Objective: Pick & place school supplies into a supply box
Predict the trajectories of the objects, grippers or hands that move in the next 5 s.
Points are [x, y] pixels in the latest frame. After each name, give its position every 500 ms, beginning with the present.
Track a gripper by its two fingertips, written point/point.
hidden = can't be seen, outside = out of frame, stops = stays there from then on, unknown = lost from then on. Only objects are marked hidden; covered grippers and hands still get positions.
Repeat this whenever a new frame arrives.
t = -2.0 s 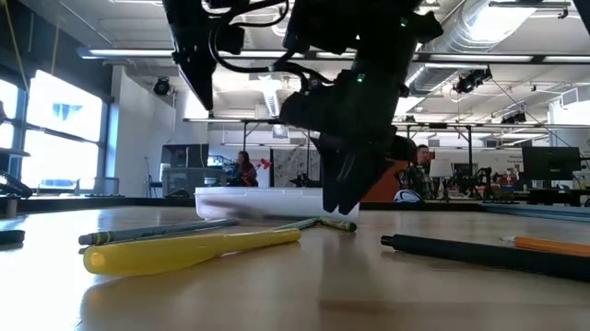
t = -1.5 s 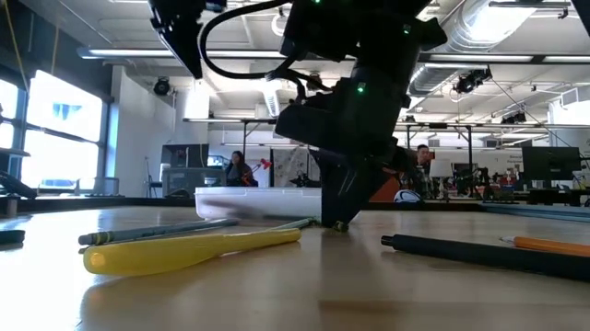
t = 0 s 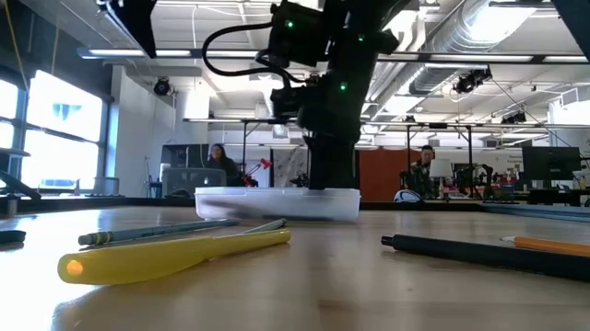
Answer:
robot's left gripper: [156, 56]/[159, 56] [53, 107]/[53, 105] outside outside outside outside [121, 204]/[119, 207] [138, 177]/[138, 178] [93, 206]/[70, 215] [112, 163]/[98, 166] [124, 92]/[114, 81]
robot's right gripper: [312, 197]/[312, 197] [313, 198]/[315, 194] [313, 197]/[314, 194] [311, 197]/[312, 194] [311, 198]/[312, 195] [311, 197]/[311, 194] [319, 199]/[320, 197] [328, 165]/[328, 162] [327, 159]/[328, 156] stops

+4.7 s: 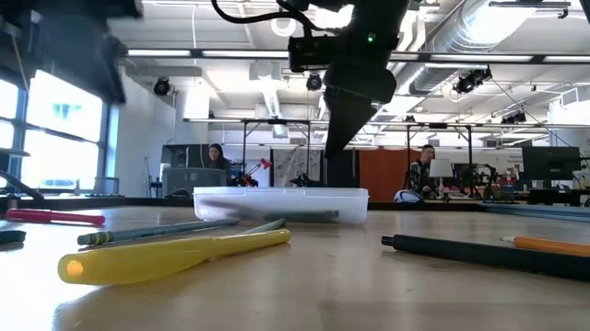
pink pen: [55, 217] [55, 217] [55, 217] [60, 217] [67, 216] stops
robot's left gripper: [129, 105]/[118, 102] [103, 143]/[87, 132] [95, 202]/[77, 201] [92, 219]/[75, 219] [109, 231]/[108, 231] [110, 232]/[110, 232] [115, 226]/[114, 227] [122, 220]/[123, 222] [126, 229]/[132, 230] [127, 222]/[129, 222] [175, 181]/[176, 181]
robot's right gripper: [328, 160]/[328, 156] [323, 158]/[324, 155] [315, 156]/[316, 154] [314, 155]/[315, 153] [314, 155]/[315, 153] [313, 155]/[314, 153] [311, 154]/[312, 152] [290, 144]/[292, 144] [289, 139]/[292, 140] [290, 133]/[292, 135] [282, 126]/[285, 130]

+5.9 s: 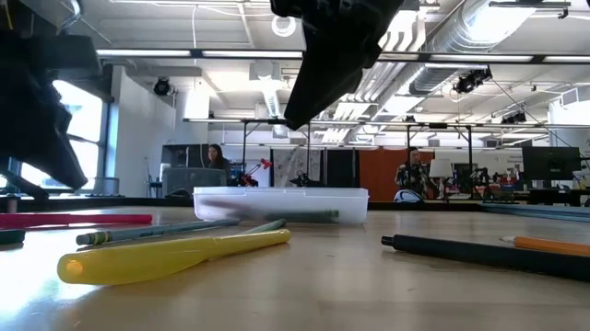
pink pen: [72, 220] [79, 200] [87, 181] [94, 162] [159, 179] [223, 196] [262, 207] stops
orange pencil: [559, 246] [559, 246] [559, 246] [559, 246] [559, 246] [559, 246] [561, 247] [565, 247] [569, 247] stops
robot's left gripper: [87, 182]/[83, 184] [100, 235]/[101, 235] [110, 233]/[111, 233] [133, 169]/[133, 170] [249, 133]/[250, 132] [294, 185]/[297, 186] [316, 139]/[322, 137] [323, 103]/[329, 99] [323, 102]/[329, 99] [313, 77]/[315, 74] [283, 44]/[284, 42]
robot's right gripper: [287, 120]/[289, 124] [287, 119]/[290, 124] [284, 117]/[286, 122] [283, 116]/[287, 121] [322, 111]/[319, 117] [360, 102]/[348, 110] [498, 164]/[493, 165] [533, 251]/[532, 246] [505, 264]/[503, 260] [491, 262]/[491, 261] [473, 219]/[475, 217]

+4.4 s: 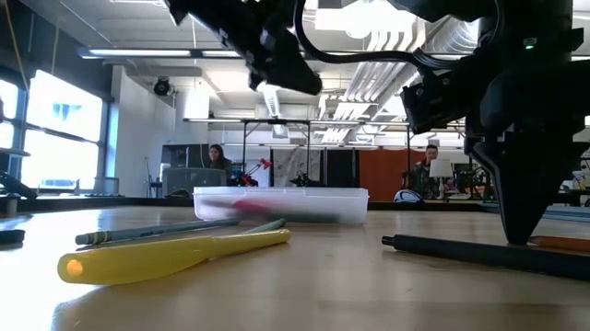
translucent white supply box: [280, 205] [280, 205] [280, 205] [280, 205] [280, 205] [280, 205] [280, 205] [289, 205] [298, 206] stops
dark green pencil: [301, 217] [301, 217] [301, 217] [301, 217] [301, 217] [301, 217] [301, 217] [310, 217] [319, 218] stops
pink pen: [262, 207] [262, 207] [262, 207] [262, 207] [262, 207] [262, 207] [262, 207] [271, 207] [280, 208] stops
orange pencil: [572, 244] [572, 244] [572, 244] [572, 244] [561, 244] [413, 195] [308, 158] hidden hidden hidden hidden
black pen: [493, 256] [493, 256] [493, 256] [493, 256] [493, 256] [493, 256] [493, 256] [493, 256] [493, 256] [493, 256] [475, 246]
robot's left gripper: [321, 90]/[324, 87] [286, 43]/[286, 42] [283, 44]/[283, 43] [282, 45]/[283, 43] [278, 52]/[279, 50] [236, 57]/[236, 55] [206, 28]/[207, 26] [190, 34]/[191, 33] [192, 43]/[193, 41] [194, 68]/[195, 67] [197, 78]/[198, 77]
robot's right gripper: [497, 263]/[497, 262] [480, 226]/[480, 224] [536, 236]/[536, 231] [577, 276]/[574, 268] [498, 254]/[498, 253] [310, 164]/[311, 164] [250, 130]/[250, 130] [241, 172]/[242, 172] [250, 186]/[253, 179] [303, 146]/[307, 153] [439, 265]/[438, 254]

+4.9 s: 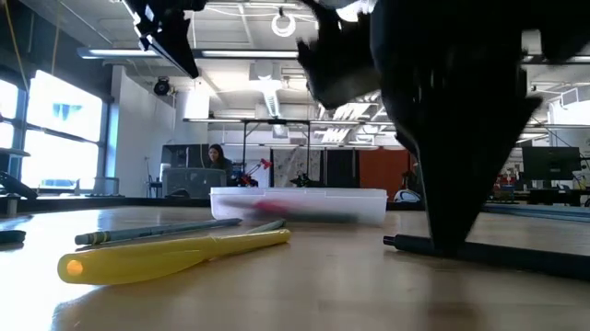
black pen: [493, 256] [401, 208] [310, 161] [296, 187] [309, 215] [309, 217] [309, 217] hidden [309, 217] stops
yellow pen: [174, 255] [174, 255] [174, 255] [174, 255] [174, 255] [174, 255] [174, 255] [193, 253] [173, 249] [163, 251] [164, 251]
robot's left gripper: [198, 77]/[199, 76] [198, 78]/[199, 77] [198, 77]/[199, 76] [198, 77]/[199, 76] [206, 73]/[207, 72] [204, 73]/[205, 73] [207, 72]/[208, 71] stops
robot's right gripper: [436, 254]/[434, 245] [432, 311]/[431, 304] [282, 157]/[282, 157] [284, 191]/[284, 190] [276, 191]/[280, 187] [215, 129]/[202, 134] [208, 227]/[187, 215] [251, 296]/[233, 280] [166, 179]/[163, 177] [260, 128]/[260, 128] [242, 134]/[239, 139]

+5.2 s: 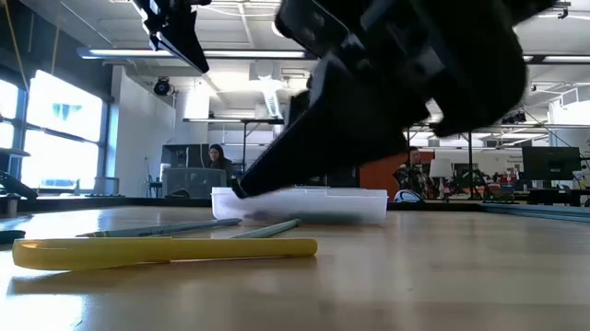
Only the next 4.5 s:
yellow pen: [164, 251] [158, 248] [172, 236] [258, 125] [293, 190] [293, 192] [294, 192] hidden hidden hidden
light green pencil: [254, 235] hidden hidden [243, 233] [243, 233] [243, 233] [237, 233] [243, 235] [245, 238] [245, 240]
blue pencil: [159, 231] [159, 231] [159, 231] [159, 231] [159, 231] [159, 231] [158, 231] [152, 231] [146, 232] [144, 233]
robot's right gripper: [234, 185]/[231, 186] outside/[251, 324] [229, 252]/[228, 249] [276, 134]/[277, 133] [293, 185]/[294, 181] [250, 141]/[246, 143] [235, 253]/[233, 245] [239, 271]/[234, 264] [223, 244]/[222, 242] [238, 266]/[233, 257]

